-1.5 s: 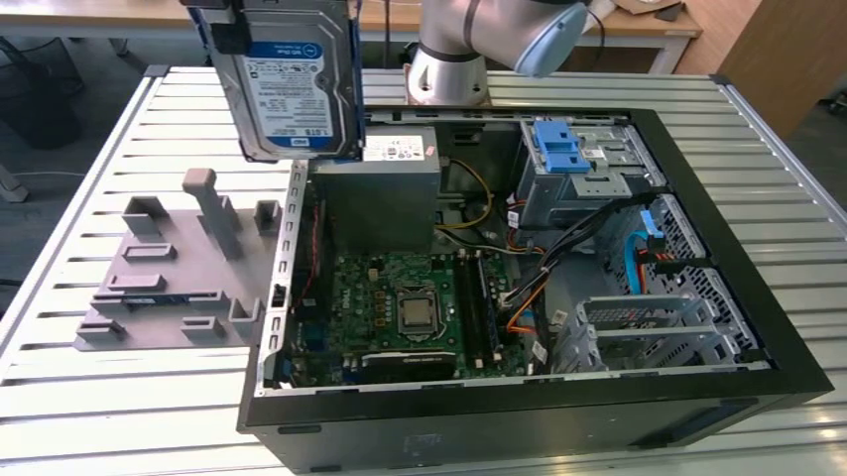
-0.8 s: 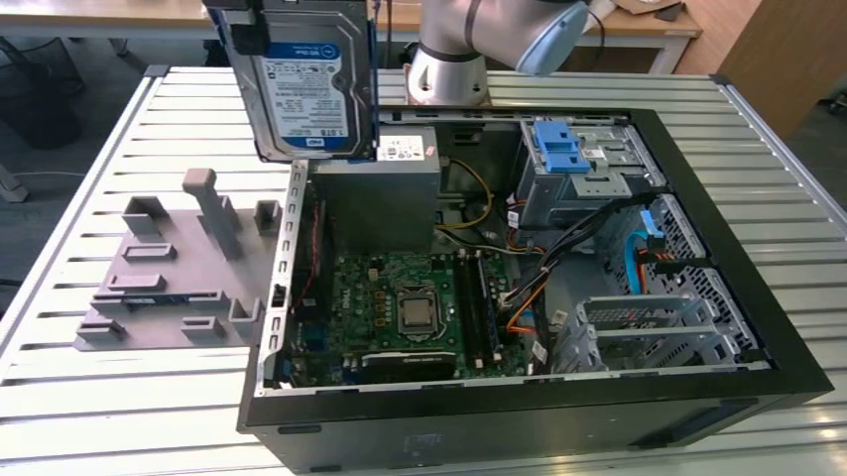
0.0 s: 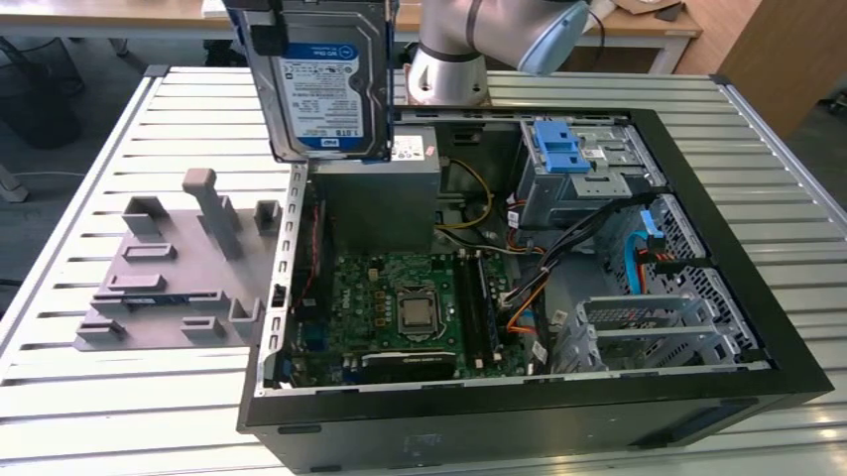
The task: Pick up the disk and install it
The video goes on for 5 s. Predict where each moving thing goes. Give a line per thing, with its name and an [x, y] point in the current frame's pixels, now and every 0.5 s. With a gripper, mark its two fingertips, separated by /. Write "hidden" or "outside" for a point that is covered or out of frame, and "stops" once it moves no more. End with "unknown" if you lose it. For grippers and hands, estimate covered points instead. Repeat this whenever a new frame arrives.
hard drive in blue caddy: [322, 78] [327, 80] [333, 82] [339, 85] [347, 86] [359, 86] [363, 86] [366, 87] [368, 87] [373, 87] [379, 88]
gripper: [278, 38]/[273, 57] [285, 39]/[279, 58] [288, 43]/[283, 62] [292, 47]/[287, 66] [302, 47]/[298, 67] [315, 48]/[311, 67] [323, 48]/[320, 67] [324, 48]/[321, 67] [324, 48]/[321, 67] [328, 48]/[325, 67] [334, 49]/[332, 68]

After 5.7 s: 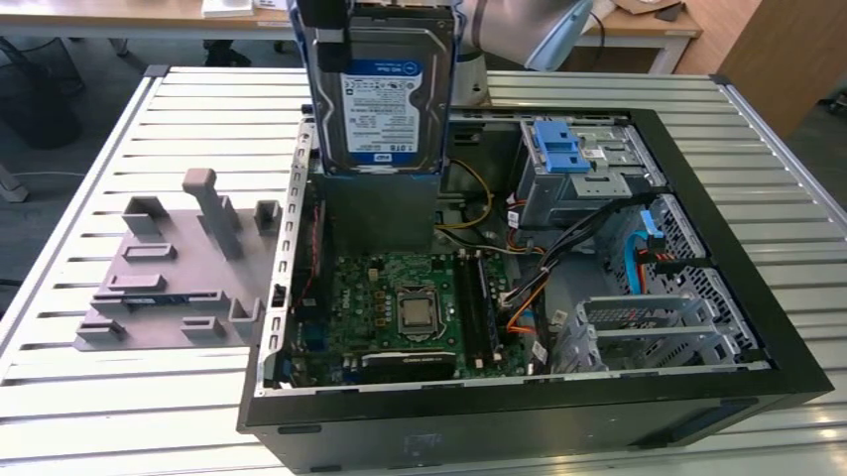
hard drive in blue caddy: [383, 93] [391, 94] [400, 95] [412, 96] [421, 98] [428, 100] [433, 103] [438, 106] [443, 108] [451, 111] [459, 114]
gripper: [338, 53]/[336, 73] [343, 54]/[341, 74] [356, 55]/[355, 75] [369, 56]/[368, 76] [379, 57]/[379, 77] [384, 61]/[384, 81] [388, 64]/[388, 85] [392, 66]/[393, 87] [399, 67]/[400, 89] [409, 68]/[411, 89] [417, 70]/[419, 91]

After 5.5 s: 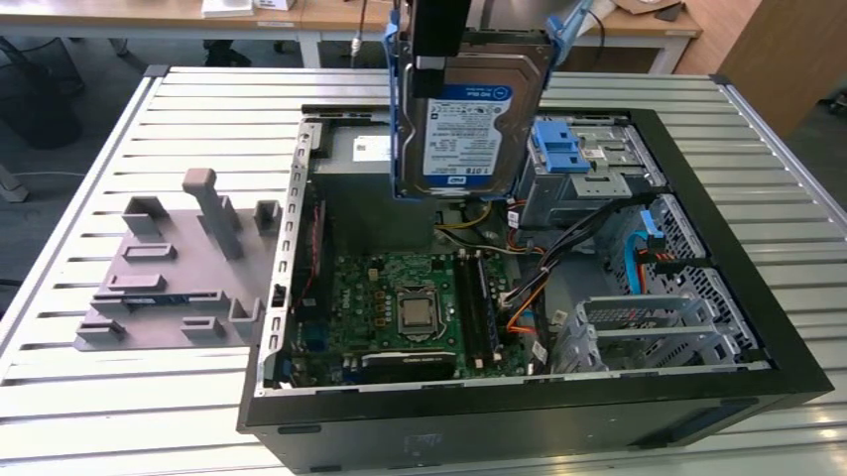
hard drive in blue caddy: [467, 116] [473, 118] [480, 119] [486, 120] [492, 121] [495, 126] [497, 131] [499, 136] [504, 144] [509, 154] [516, 164]
gripper: [422, 75]/[424, 96] [432, 79]/[434, 101] [446, 80]/[449, 103] [448, 81]/[452, 103] [449, 81]/[452, 103] [449, 82]/[453, 104] [450, 87]/[453, 109] [452, 93]/[456, 117] [455, 101]/[459, 125] [458, 111]/[462, 137] [461, 122]/[466, 149]

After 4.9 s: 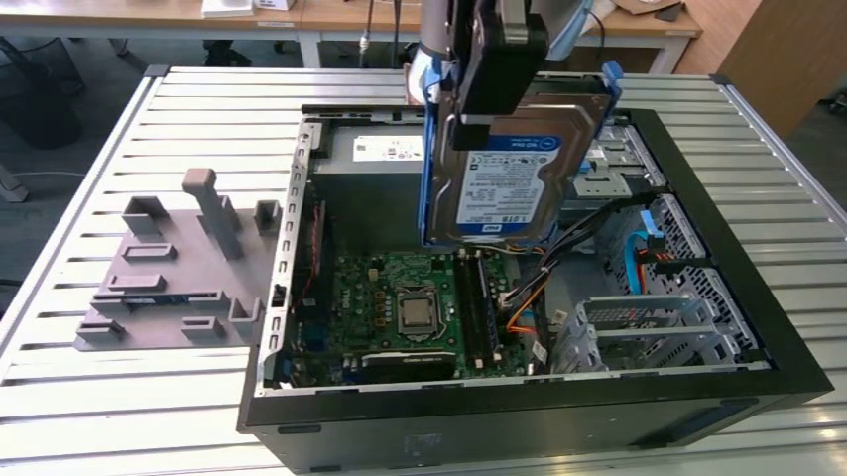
hard drive in blue caddy: [513, 163] [524, 167] [536, 171] [549, 175] [555, 188] [561, 199] [572, 206] [589, 210] [601, 214] [610, 219] [622, 223]
gripper: [460, 120]/[465, 147] [469, 127]/[474, 154] [489, 130]/[496, 157] [500, 136]/[507, 164] [503, 148]/[511, 177] [507, 158]/[515, 189] [519, 165]/[528, 197] [537, 169]/[547, 201] [550, 173]/[560, 204] [556, 179]/[567, 212] [568, 183]/[579, 216]

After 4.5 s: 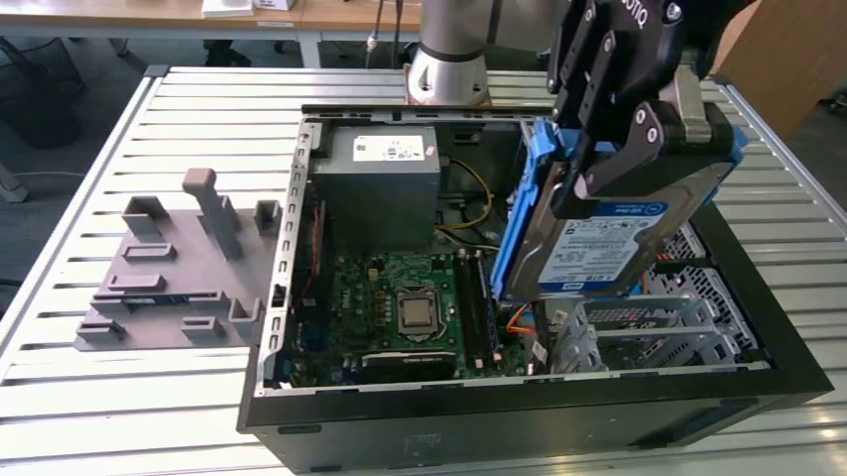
hard drive in blue caddy: [610, 219] [622, 223] [633, 227] [642, 231] [652, 235] [662, 240] [672, 243] [683, 242] [690, 241] stops
gripper: [556, 179]/[567, 212] [568, 183]/[579, 216] [579, 189]/[591, 222] [587, 196]/[599, 230] [600, 200]/[614, 233] [613, 203]/[627, 237] [627, 206]/[642, 240] [644, 208]/[660, 241] [649, 208]/[665, 241] stops

